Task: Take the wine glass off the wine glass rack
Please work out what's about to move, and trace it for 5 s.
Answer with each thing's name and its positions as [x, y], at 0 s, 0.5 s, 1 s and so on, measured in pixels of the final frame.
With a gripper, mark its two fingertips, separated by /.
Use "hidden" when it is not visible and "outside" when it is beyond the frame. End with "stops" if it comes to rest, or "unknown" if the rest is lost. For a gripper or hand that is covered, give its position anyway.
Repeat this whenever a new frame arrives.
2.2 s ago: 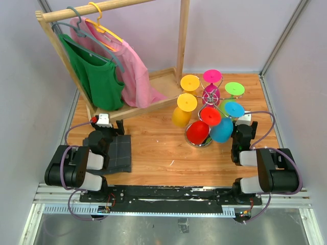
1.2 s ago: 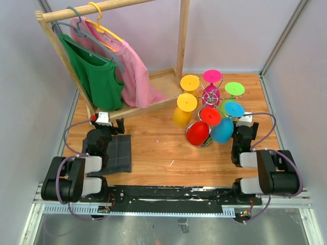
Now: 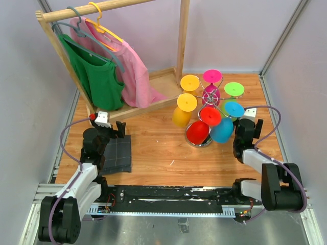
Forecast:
robot's left gripper: [108, 119]/[125, 122] [109, 119]/[126, 122] [109, 121]/[126, 125] [106, 108]/[124, 113] [102, 76]/[121, 82] [126, 61]/[141, 65] [153, 87]/[162, 84] [156, 98]/[164, 94] [170, 106]/[177, 101] [175, 105]/[179, 100] [176, 105]/[180, 101]
robot's right gripper: [237, 122]/[255, 126] [239, 129]/[257, 133] [244, 132]/[262, 138] [260, 137]/[280, 148] [287, 107]/[311, 123] [292, 63]/[319, 79] [256, 74]/[275, 90] [238, 72]/[252, 86] [238, 73]/[251, 87] stops

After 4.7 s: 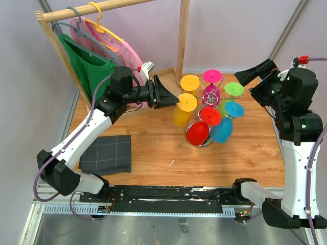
robot's right gripper: [237, 74]/[250, 88] [236, 75]/[250, 89] [236, 76]/[250, 90] [237, 77]/[250, 91] [237, 77]/[250, 92] [237, 78]/[250, 93] [237, 80]/[250, 94] stops

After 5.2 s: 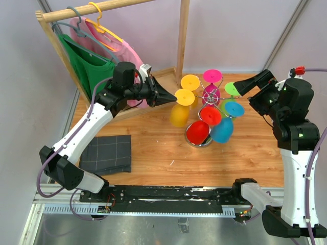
yellow wine glass: [182, 108] [181, 105] [184, 103] [188, 105] [191, 107] [191, 108] [189, 108] [185, 109] [175, 105] [165, 96] [174, 81]
robot's left gripper: [176, 99]/[176, 98] [175, 97]/[175, 96] [177, 94]/[177, 94] [183, 98]/[183, 98] [185, 99]/[186, 99] [185, 100]/[185, 100] [182, 103]/[182, 103] [178, 103]/[179, 103] [169, 102]/[169, 101] [158, 92]/[159, 92] [167, 79]/[167, 79]
robot's right gripper: [236, 83]/[249, 97] [236, 83]/[249, 98] [237, 83]/[250, 98] [237, 84]/[250, 98] [238, 84]/[251, 98] [239, 87]/[252, 101] [239, 89]/[252, 102] [240, 92]/[253, 106] [239, 89]/[252, 103] [240, 85]/[253, 100] [237, 77]/[250, 90]

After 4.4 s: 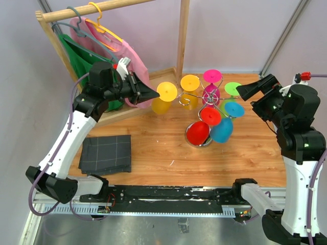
yellow wine glass: [164, 98] [173, 83] [181, 68] [187, 59] [177, 81] [171, 102] [169, 110] [170, 113] [171, 113] [171, 109] [165, 97]
robot's left gripper: [159, 95]/[159, 94] [163, 80]/[164, 81] [178, 76]/[178, 76] [174, 85]/[175, 85] [159, 107]/[159, 108] [150, 129]/[150, 130] [147, 132]/[147, 132] [148, 133]/[148, 133] [147, 133]/[147, 133] [143, 112]/[145, 135] [126, 98]/[142, 115]
robot's right gripper: [239, 87]/[252, 101] [238, 77]/[252, 91] [233, 68]/[247, 80] [217, 57]/[230, 63] [213, 58]/[220, 59] [190, 73]/[194, 71] [175, 90]/[179, 88] [172, 102]/[175, 98] [173, 105]/[173, 105] [173, 102]/[174, 102] [168, 90]/[169, 90]

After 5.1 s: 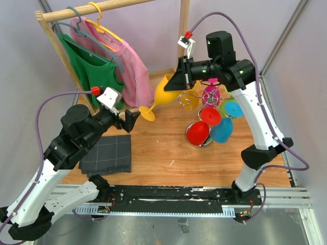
yellow wine glass: [162, 95] [168, 85] [172, 76] [163, 85] [156, 101] [149, 109] [147, 116] [146, 123] stops
robot's left gripper: [121, 98]/[140, 111] [116, 99]/[136, 106] [117, 100]/[137, 107] [105, 101]/[127, 102] [97, 105]/[118, 101] [98, 105]/[119, 101] [95, 104]/[116, 98] [91, 100]/[112, 94] [90, 99]/[111, 93] [91, 99]/[112, 93] [94, 98]/[115, 93]
robot's right gripper: [164, 89]/[165, 89] [159, 87]/[160, 87] [176, 74]/[176, 74] [161, 84]/[162, 84] [147, 107]/[147, 106] [143, 111]/[143, 111] [140, 117]/[141, 117] [139, 124]/[139, 124] [136, 125]/[138, 124] [131, 124]/[139, 116] [134, 116]/[150, 102]

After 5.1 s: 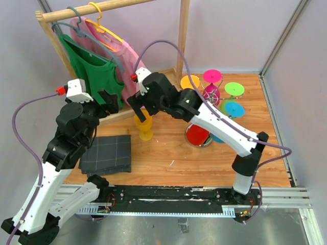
robot's left gripper: [95, 98]/[116, 93] [108, 90]/[129, 88] [128, 86]/[146, 85] [159, 74]/[171, 72] [172, 81]/[183, 76] [173, 84]/[183, 78] [179, 88]/[186, 79] [180, 88]/[185, 79] [181, 88]/[184, 82] [182, 88]/[184, 83] [183, 87]/[183, 86]
robot's right gripper: [137, 112]/[153, 99] [175, 78]/[199, 69] [206, 75]/[231, 72] [214, 78]/[239, 78] [240, 77]/[264, 82] [237, 74]/[259, 80] stops

